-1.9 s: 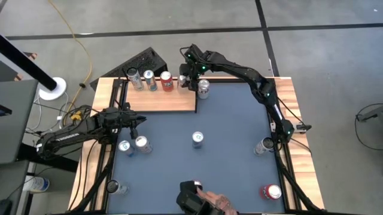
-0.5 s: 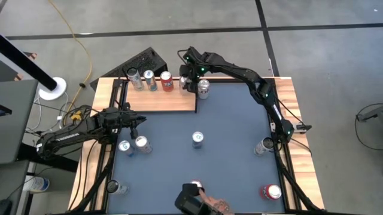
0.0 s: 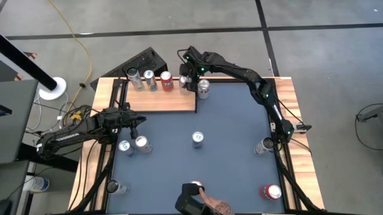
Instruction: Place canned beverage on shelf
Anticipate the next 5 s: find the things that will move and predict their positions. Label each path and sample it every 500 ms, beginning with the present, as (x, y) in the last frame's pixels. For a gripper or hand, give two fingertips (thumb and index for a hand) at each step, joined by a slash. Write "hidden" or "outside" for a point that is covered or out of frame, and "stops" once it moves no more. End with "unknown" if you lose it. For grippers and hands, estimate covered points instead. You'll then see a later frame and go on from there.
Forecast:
human hand: (202, 202)/(200, 189) (199, 214)/(194, 204) outside (200, 214)/(197, 209) outside outside outside outside outside outside outside
robot's right gripper: (184, 86)/(185, 74) (181, 88)/(181, 75) (182, 86)/(182, 85) (183, 85)/(183, 85) (185, 82)/(185, 82) (184, 82)/(184, 82) (186, 96)/(186, 96) (199, 132)/(199, 132) (197, 153)/(197, 153) (198, 151)/(198, 151) (199, 147)/(199, 147)

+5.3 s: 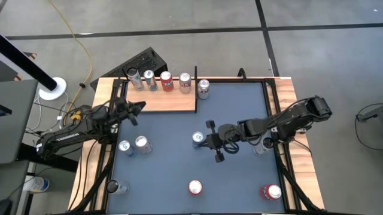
robot's left gripper: (145, 102)/(146, 103) (143, 114)/(143, 114) (139, 139)/(139, 139) (138, 149)/(138, 149) (140, 166)/(137, 170) (119, 185)/(116, 192) (115, 183)/(113, 191) (117, 175)/(115, 190) (118, 181)/(113, 196) stops
robot's right gripper: (198, 145)/(198, 145) (199, 147)/(199, 147) (199, 147)/(199, 147) (199, 148)/(199, 148) (199, 150)/(199, 150) (194, 152)/(194, 152) stops

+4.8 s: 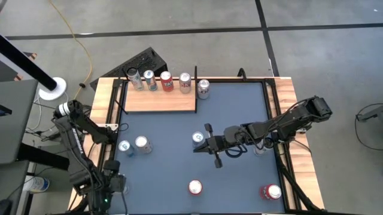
silver can with dark top: (118, 188) (119, 187) (128, 183) (137, 180) (155, 144) (147, 105) (136, 97) stops
robot's left gripper: (118, 181)/(113, 196) (118, 181)/(114, 195) (118, 182)/(115, 194) (129, 175)/(124, 187) (156, 137)/(152, 149) (145, 95)/(145, 105) (134, 84)/(137, 92) (131, 86)/(132, 95) (133, 88)/(133, 97) (133, 87)/(134, 97) (136, 81)/(137, 92)
robot's right gripper: (194, 151)/(194, 151) (194, 151)/(194, 151) (194, 152)/(194, 152) (195, 154)/(195, 154) (194, 150)/(194, 150) (193, 140)/(193, 140) (196, 127)/(196, 127) (196, 118)/(196, 118) (198, 110)/(198, 110) stops

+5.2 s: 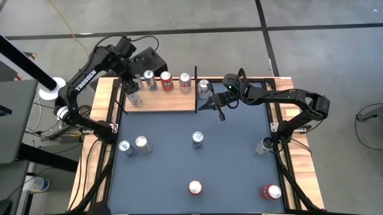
robot's left gripper: (136, 78)/(139, 89) (126, 82)/(136, 88) (125, 81)/(135, 88) (127, 88)/(136, 94) (129, 88)/(137, 94) (131, 86)/(136, 93) (133, 84)/(135, 93) (132, 82)/(134, 91) (133, 81)/(134, 90) (131, 84)/(132, 93) (129, 83)/(131, 92)

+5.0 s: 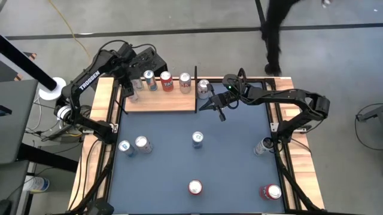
robot's left gripper: (129, 83)/(131, 92) (130, 82)/(133, 91) (131, 83)/(133, 91) (132, 83)/(134, 92) (132, 82)/(134, 93) (129, 75)/(132, 86) (137, 89)/(138, 95) (130, 94)/(130, 94) (130, 91)/(130, 91) stops

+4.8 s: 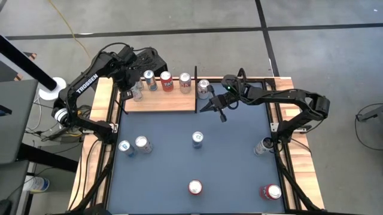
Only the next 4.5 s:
robot's left gripper: (129, 89)/(129, 89) (129, 89)/(129, 89) (133, 96)/(133, 96) (132, 119)/(132, 119) (132, 143)/(132, 144) (132, 141)/(131, 148) (130, 142)/(127, 153) (129, 142)/(124, 154) stops
robot's right gripper: (200, 111)/(200, 111) (200, 112)/(200, 112) (197, 118)/(197, 118) (197, 131)/(197, 131) (195, 146)/(195, 146) (194, 146)/(194, 146) (193, 140)/(193, 140) stops

